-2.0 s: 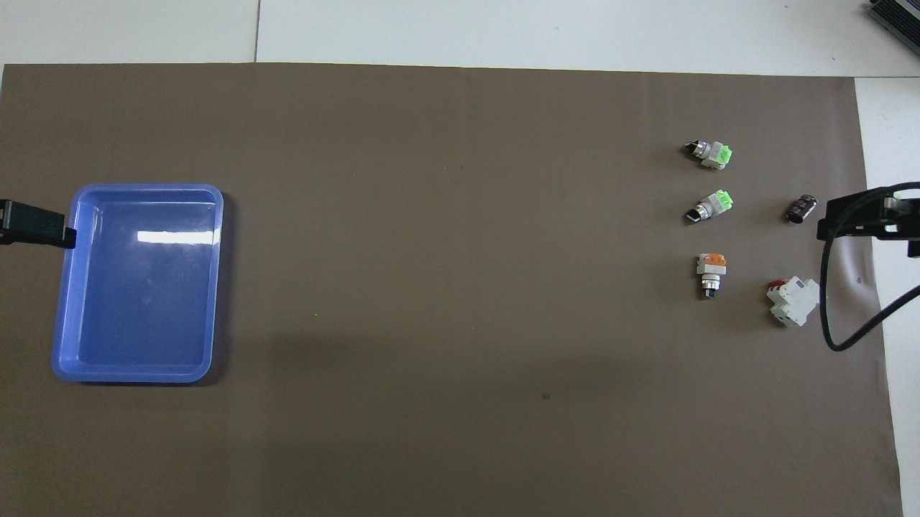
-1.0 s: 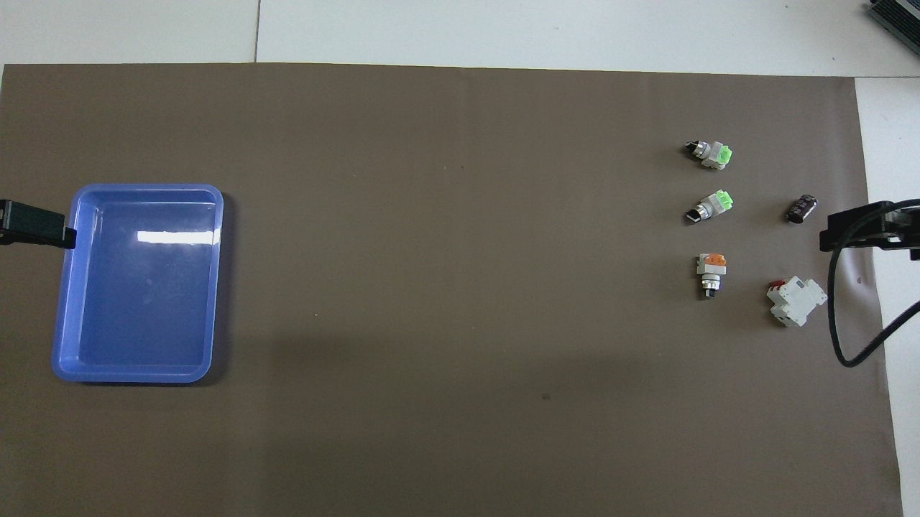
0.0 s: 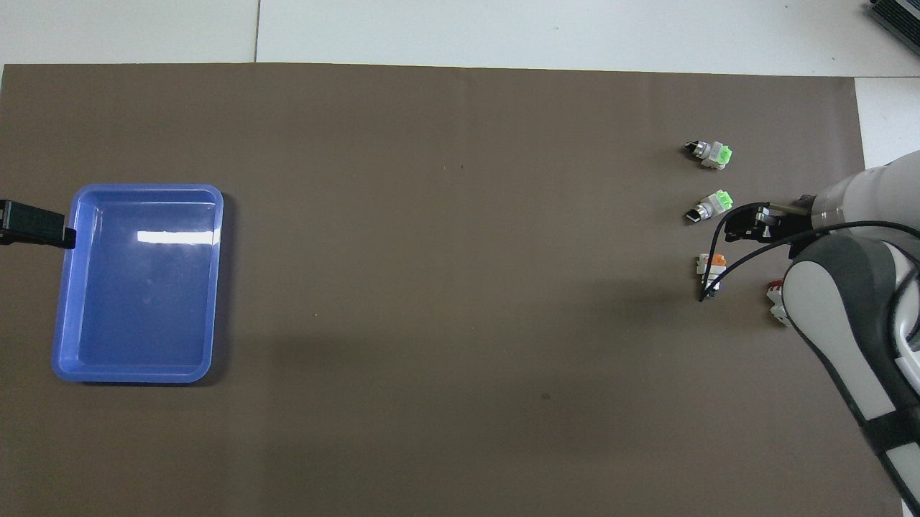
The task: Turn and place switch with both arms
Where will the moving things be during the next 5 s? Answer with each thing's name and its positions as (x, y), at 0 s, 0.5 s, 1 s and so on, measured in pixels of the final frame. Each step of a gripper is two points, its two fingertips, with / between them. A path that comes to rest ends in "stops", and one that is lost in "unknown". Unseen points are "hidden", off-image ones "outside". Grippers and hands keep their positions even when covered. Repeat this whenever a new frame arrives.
switch with orange block: (710, 273) (710, 273) (710, 273) (710, 273) (710, 273) (710, 273) (710, 273) (710, 273) (709, 273) (684, 271) (607, 257)
robot's left gripper: (67, 238)/outside (67, 238)/outside (67, 238)/outside (69, 238)/outside (62, 224)/outside (49, 217)/outside (47, 214)/outside (51, 216)/outside stops
robot's right gripper: (785, 248)/(727, 233) (776, 244)/(726, 267) (765, 222)/(742, 270) (746, 220)/(741, 272) (750, 229)/(733, 278) (746, 258)/(710, 288) (729, 271)/(694, 287) (724, 264)/(690, 277) (714, 269)/(694, 274) (684, 275)/(663, 269) (616, 264)/(602, 248)

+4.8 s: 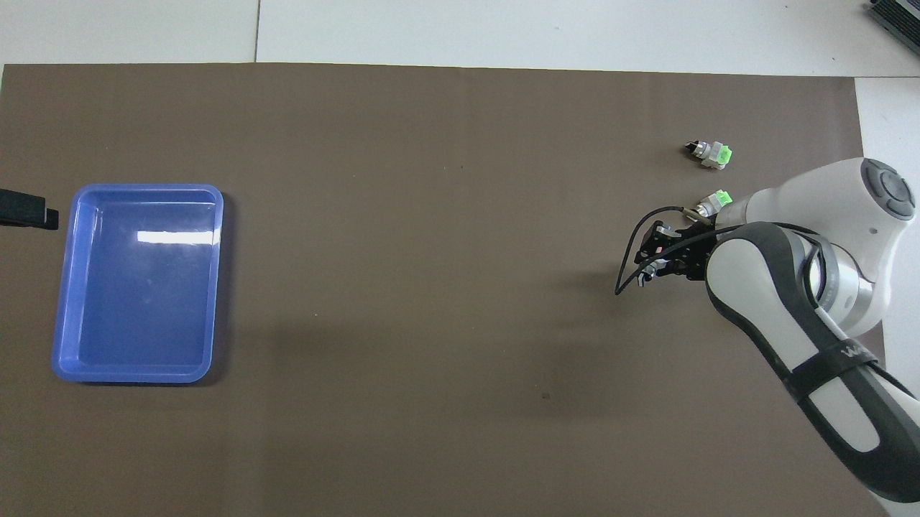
switch with orange block: (654, 267) (550, 245) (455, 230) (382, 243) (352, 257) (338, 253) (328, 249) (326, 249) (325, 251) (323, 254) (321, 257)
robot's left gripper: (49, 219)/outside (56, 231)/outside (95, 234)/(60, 249) (214, 202)/(185, 219) (283, 213)/(258, 220) (293, 236)/(276, 234) (297, 246)/(281, 241) (298, 245)/(284, 240) (311, 248)/(295, 242) (316, 242)/(301, 236) (311, 248)/(299, 242)
robot's right gripper: (651, 267)/(633, 256) (548, 255)/(540, 233) (432, 240)/(433, 212) (364, 257)/(367, 228) (345, 269)/(345, 240) (331, 266)/(332, 237) (318, 261)/(319, 232) (317, 260)/(318, 231) (317, 260)/(318, 231) (314, 264)/(314, 235) (313, 268)/(313, 239)

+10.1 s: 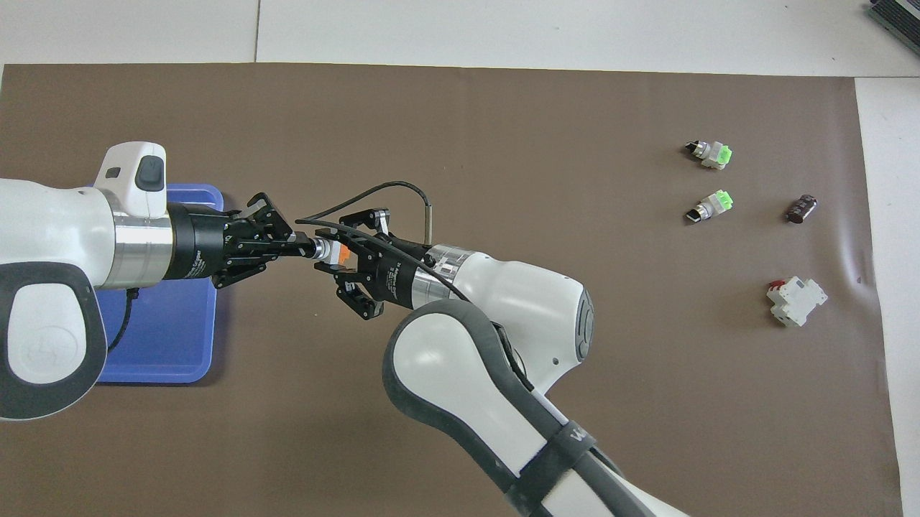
switch with orange block: (325, 251) (325, 251) (327, 250) (328, 250) (328, 250) (335, 254) (338, 254) (291, 240) (188, 247) (137, 263) (127, 283)
robot's left gripper: (303, 239)/(300, 244) (303, 241)/(300, 248) (303, 241)/(303, 248) (304, 241)/(303, 248) (304, 241)/(304, 248) (307, 243)/(307, 250) (319, 249)/(319, 256) (269, 234)/(269, 241) (157, 236)/(156, 242) (108, 257)/(105, 263) (105, 278)/(101, 282)
robot's right gripper: (317, 262)/(318, 233) (317, 263)/(318, 234) (319, 261)/(320, 233) (319, 261)/(320, 232) (320, 261)/(320, 232) (319, 263)/(319, 231) (322, 281)/(323, 216) (322, 281)/(324, 216) (365, 256)/(359, 194) (462, 222)/(426, 186) (602, 189)/(551, 176)

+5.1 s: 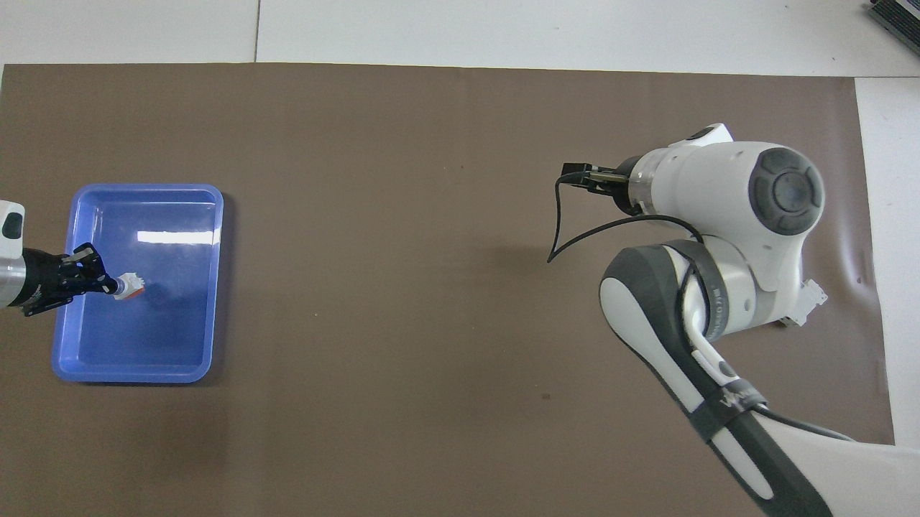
switch with orange block: (126, 286) (129, 300) (105, 298) (100, 299) stops
robot's left gripper: (106, 279)/(101, 283) (109, 293)/(105, 297) (84, 288)/(80, 292) (79, 293)/(74, 297) (73, 281)/(61, 291) (62, 251)/(43, 264) (122, 203)/(99, 212) (122, 206)/(98, 209) (45, 213)/(16, 213) (33, 226)/outside (34, 237)/outside
robot's right gripper: (621, 188)/(568, 175) (784, 203)/(716, 189) (905, 259)/(825, 239) (904, 252)/(823, 233) (897, 242)/(814, 225) (897, 239)/(814, 223) (897, 239)/(814, 222) (903, 239)/(821, 221) stops

